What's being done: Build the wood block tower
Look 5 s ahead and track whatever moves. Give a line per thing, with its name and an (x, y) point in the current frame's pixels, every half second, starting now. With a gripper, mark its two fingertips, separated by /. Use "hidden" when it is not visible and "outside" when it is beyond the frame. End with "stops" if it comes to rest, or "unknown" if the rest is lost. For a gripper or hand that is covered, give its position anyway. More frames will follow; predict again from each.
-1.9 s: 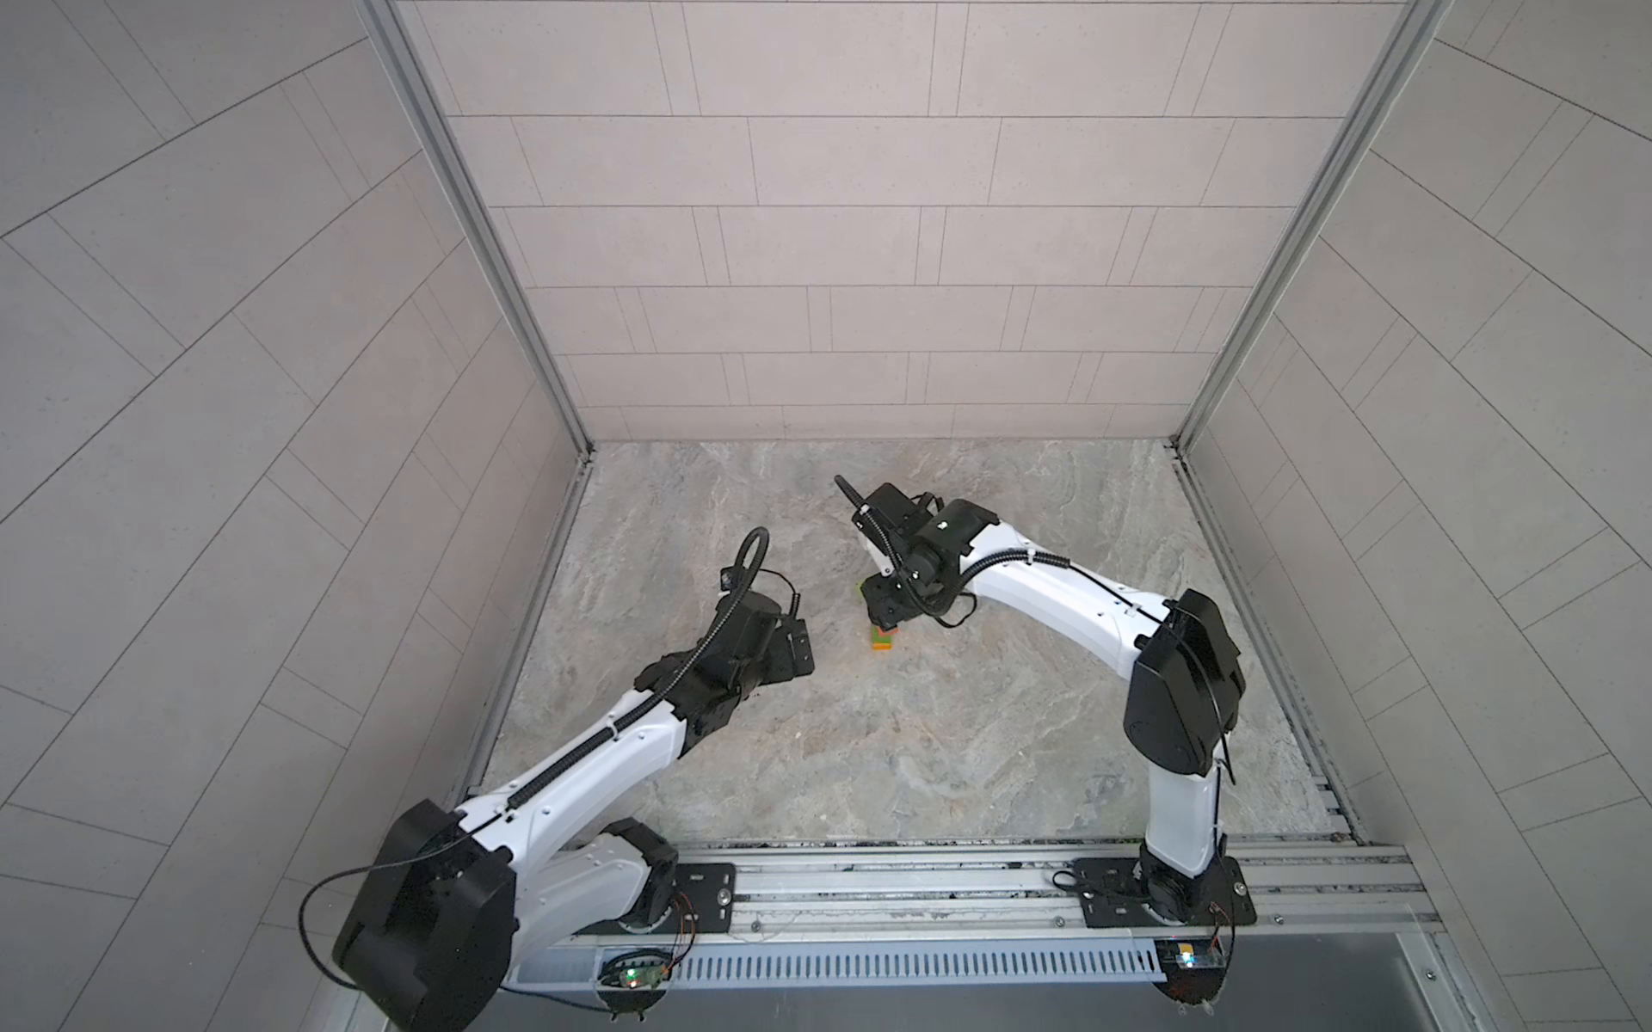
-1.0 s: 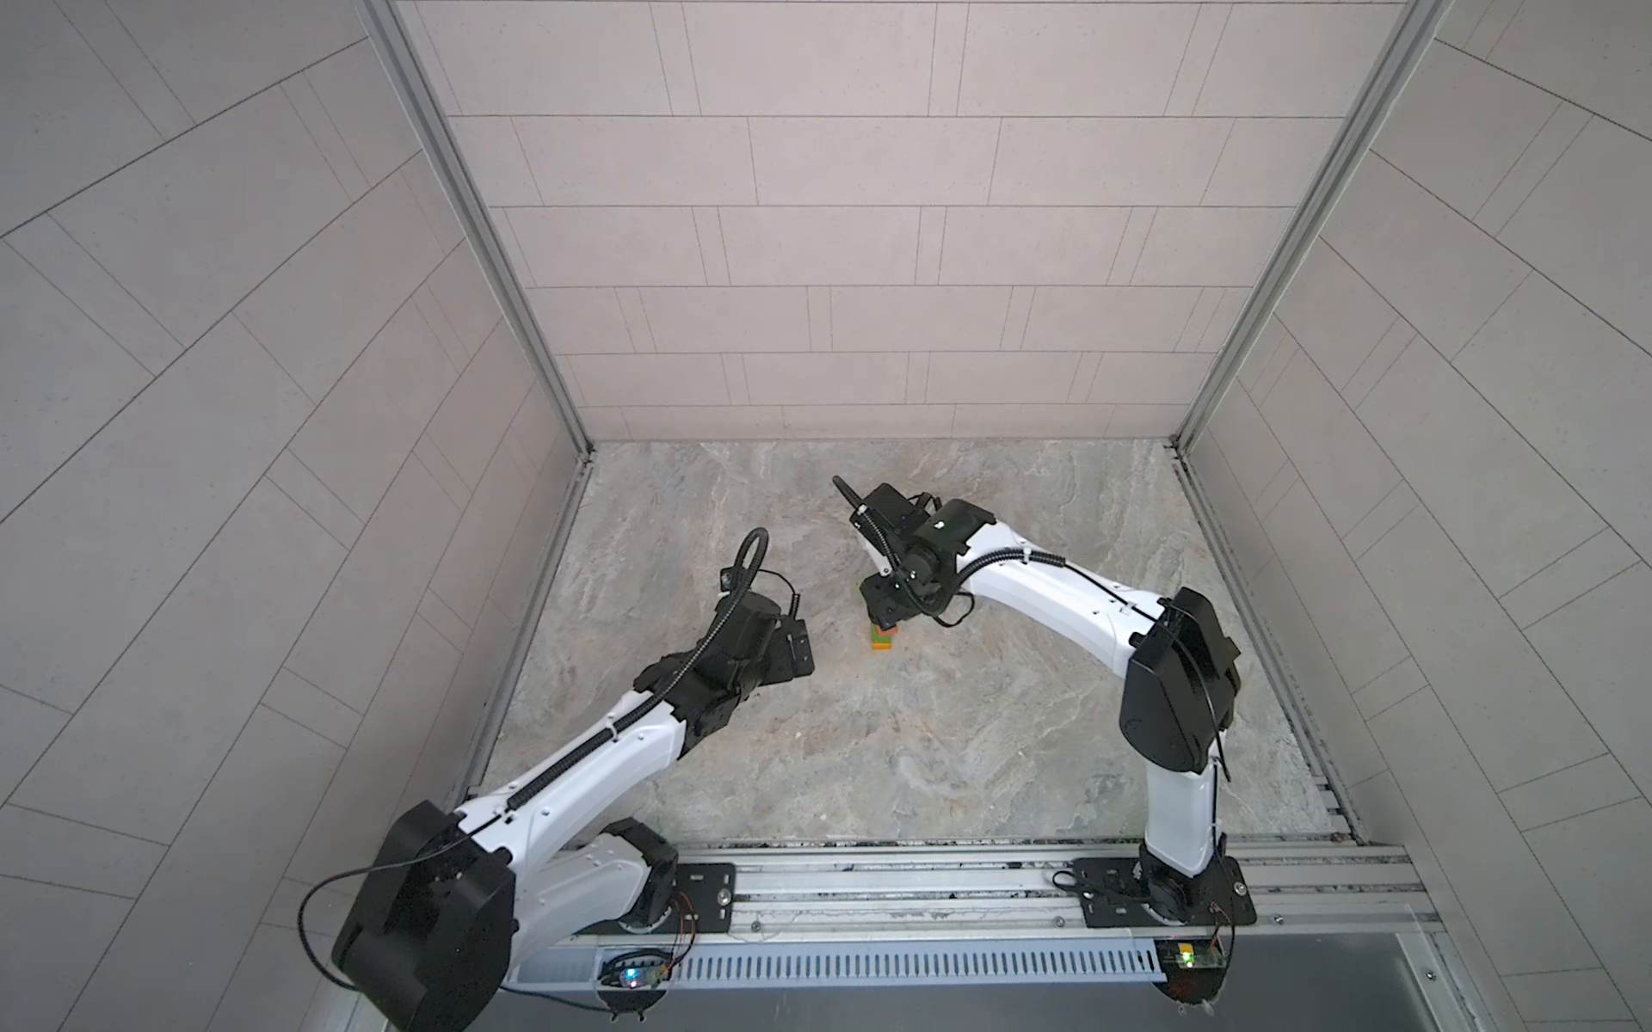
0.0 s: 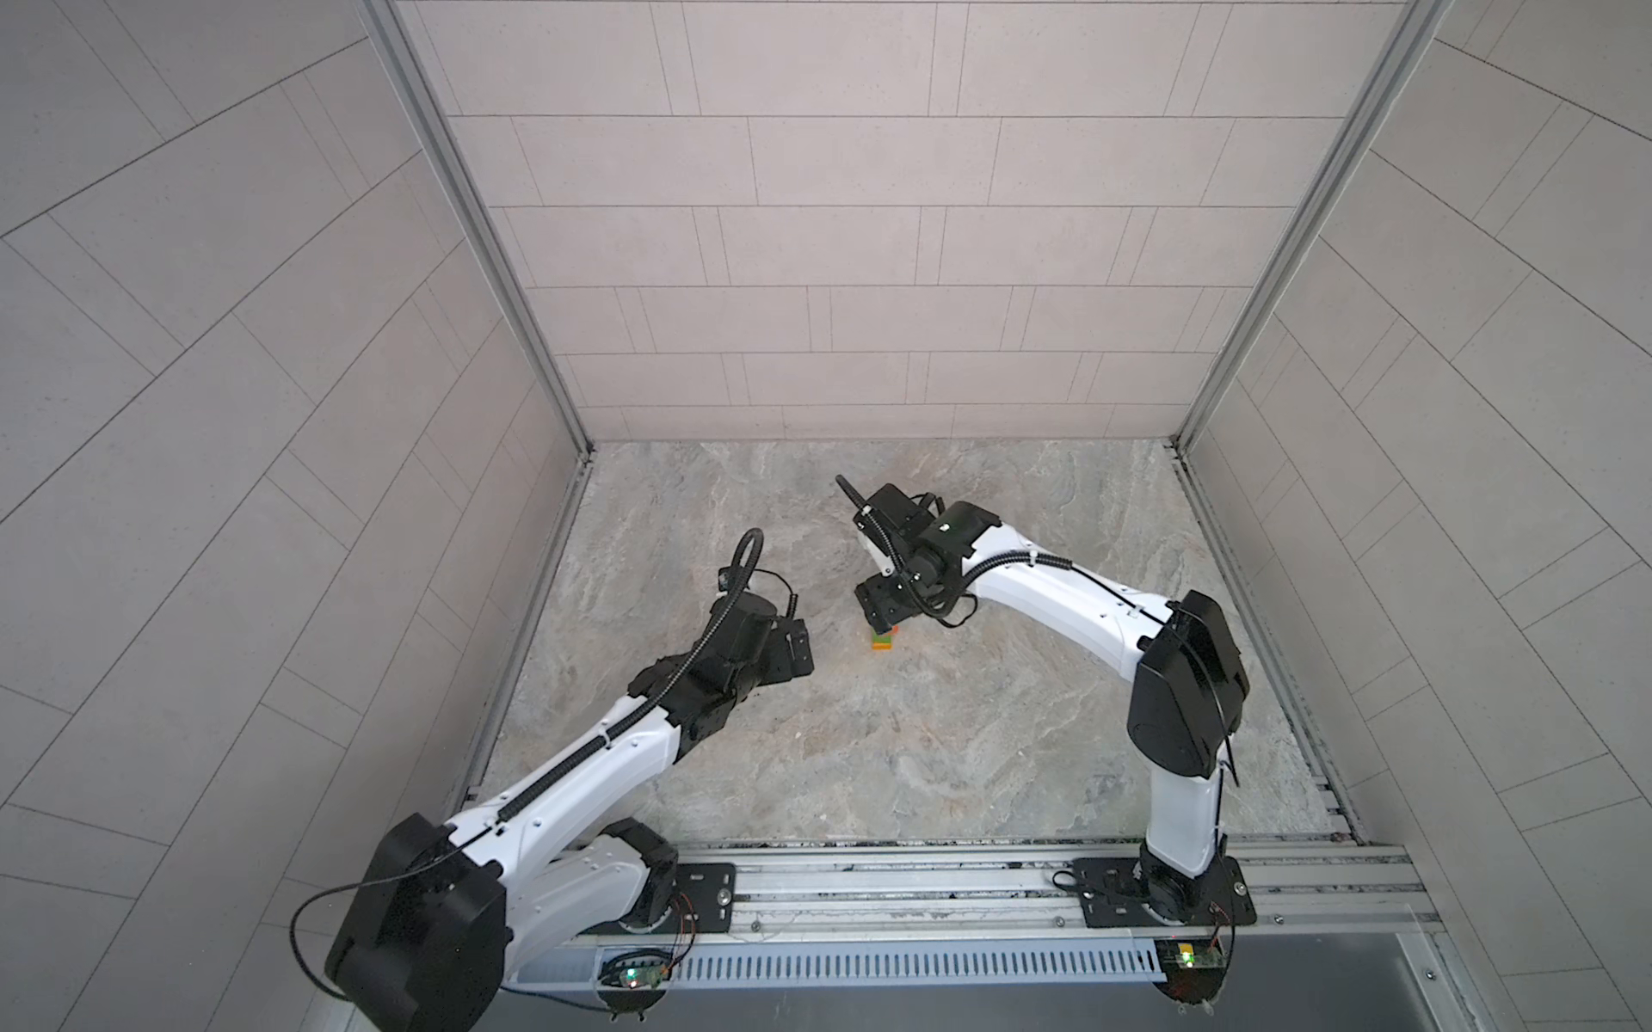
dark brown wood block: hidden hidden (1213, 655) (1213, 655) (1213, 655) (1213, 655) (1199, 647) (1129, 604) (1026, 559) (953, 561) (912, 579)
left gripper: (800, 627)/(805, 668) (859, 590)/(861, 634) (919, 551)/(918, 596) (975, 514)/(967, 556) (985, 519)/(977, 561) (986, 523)/(978, 565) (981, 529)/(973, 570) (935, 536)/(929, 579) (853, 561)/(853, 605) (800, 602)/(804, 645) (783, 629)/(789, 670)
right gripper: (880, 630)/(862, 591) (995, 602)/(994, 562) (1104, 583)/(1120, 543) (1182, 604)/(1198, 569) (1214, 659)/(1190, 614) (1220, 669)/(1198, 633) (1207, 659)/(1190, 632) (1127, 606)/(1132, 595) (1017, 557)/(1037, 554) (941, 561)/(961, 553) (899, 581)/(920, 568)

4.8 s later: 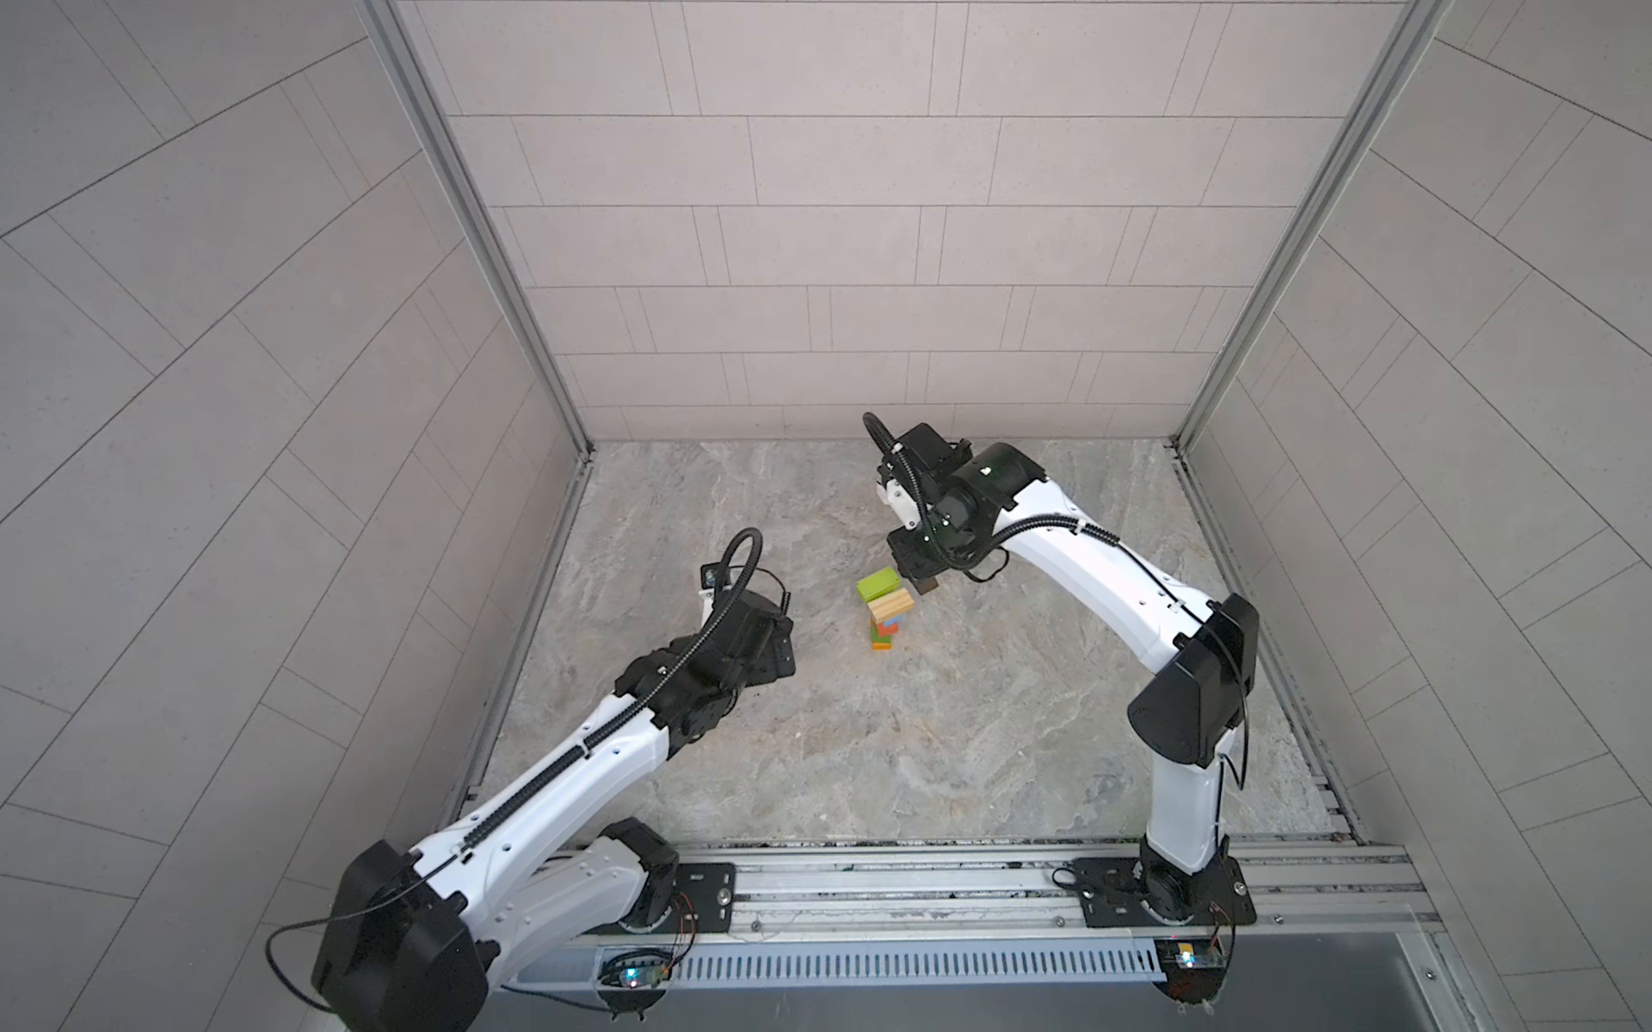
dark brown wood block: (919, 575) (901, 583) (890, 590) stops
left gripper: (782, 630)/(787, 671) (785, 628)/(792, 669) (789, 627)/(797, 668) (792, 627)/(800, 668) (792, 627)/(800, 668) (792, 627)/(800, 671) (792, 627)/(800, 671) (790, 629)/(798, 673) (788, 625)/(796, 669) (755, 598)/(782, 632) (622, 598)/(742, 568)
right gripper: (906, 578)/(927, 565) (888, 586)/(909, 573) (877, 593)/(897, 580) (875, 596)/(896, 583) (875, 596)/(896, 583) (875, 596)/(896, 583) (875, 596)/(896, 583) (871, 598)/(898, 581) (874, 592)/(899, 570) (934, 567)/(938, 529) (1034, 582)/(1146, 580)

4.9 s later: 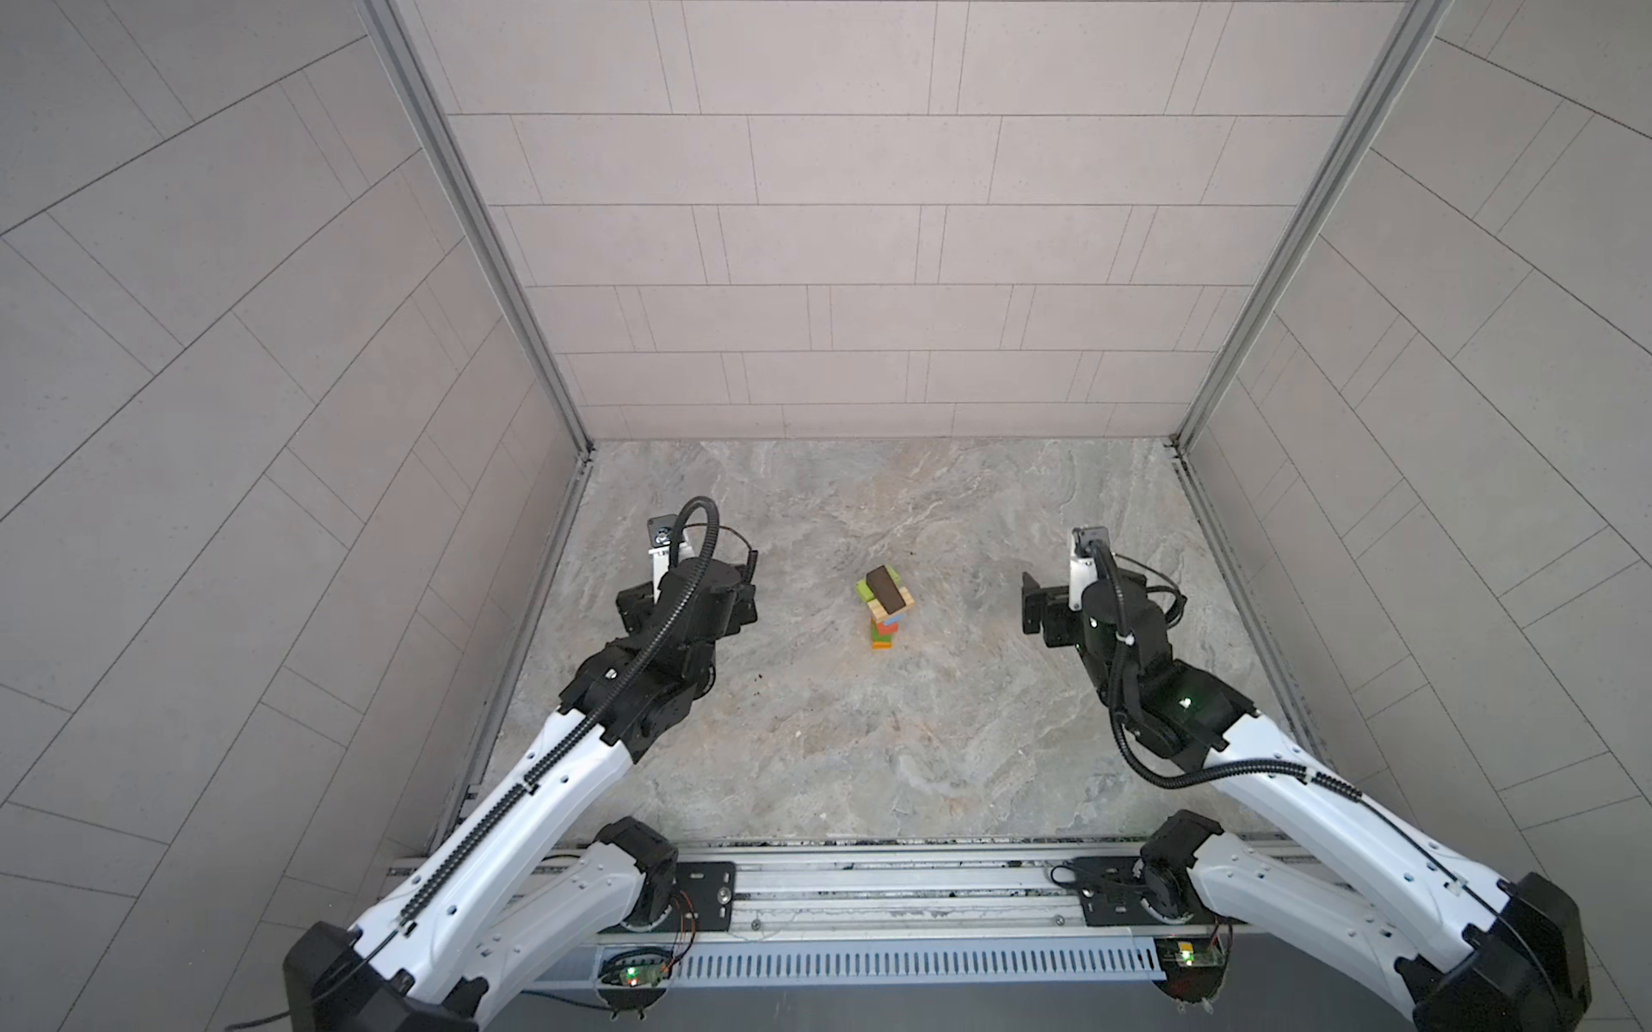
left gripper: (630, 593)/(749, 568) (589, 618)/(713, 574) (599, 619)/(715, 583) (609, 610)/(722, 583) (620, 600)/(730, 583) stops
right gripper: (1027, 580)/(1144, 578) (1060, 592)/(1154, 588) (1059, 593)/(1150, 589) (1064, 593)/(1153, 594) (1068, 593)/(1156, 598) (1070, 589)/(1159, 597) stops

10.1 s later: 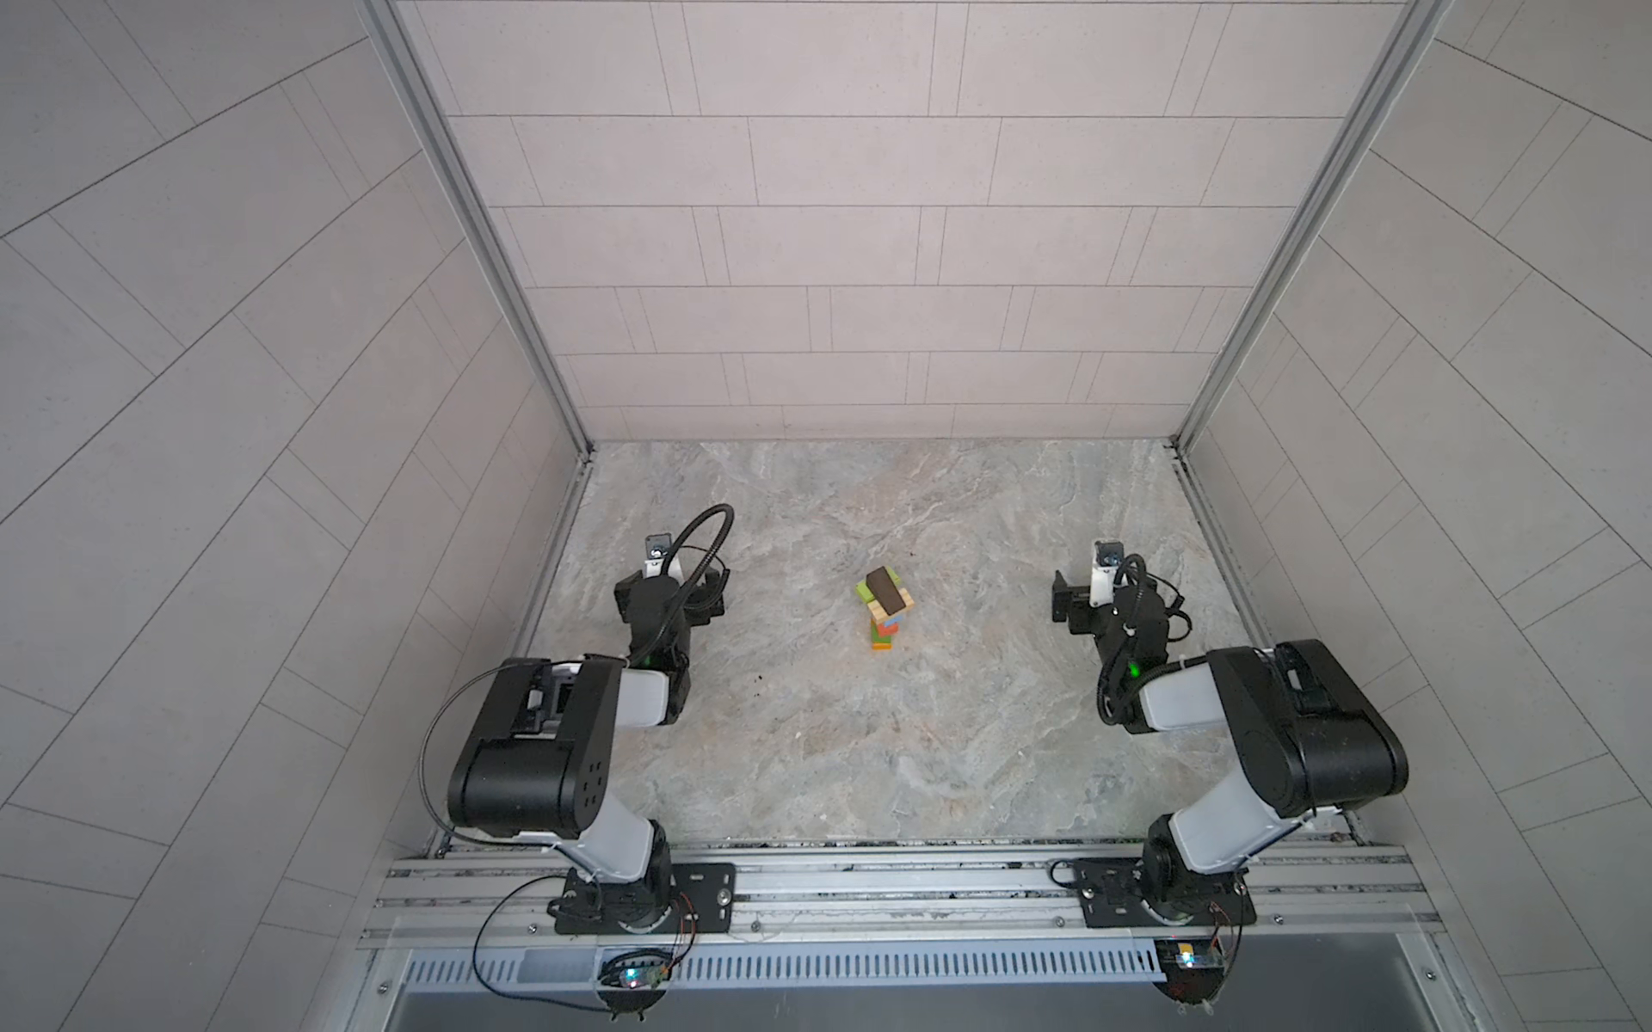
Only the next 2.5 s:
left gripper: (622, 580)/(725, 568) (624, 578)/(728, 565) (620, 576)/(723, 561) (623, 619)/(724, 605) (626, 595)/(727, 585) (622, 583)/(725, 570)

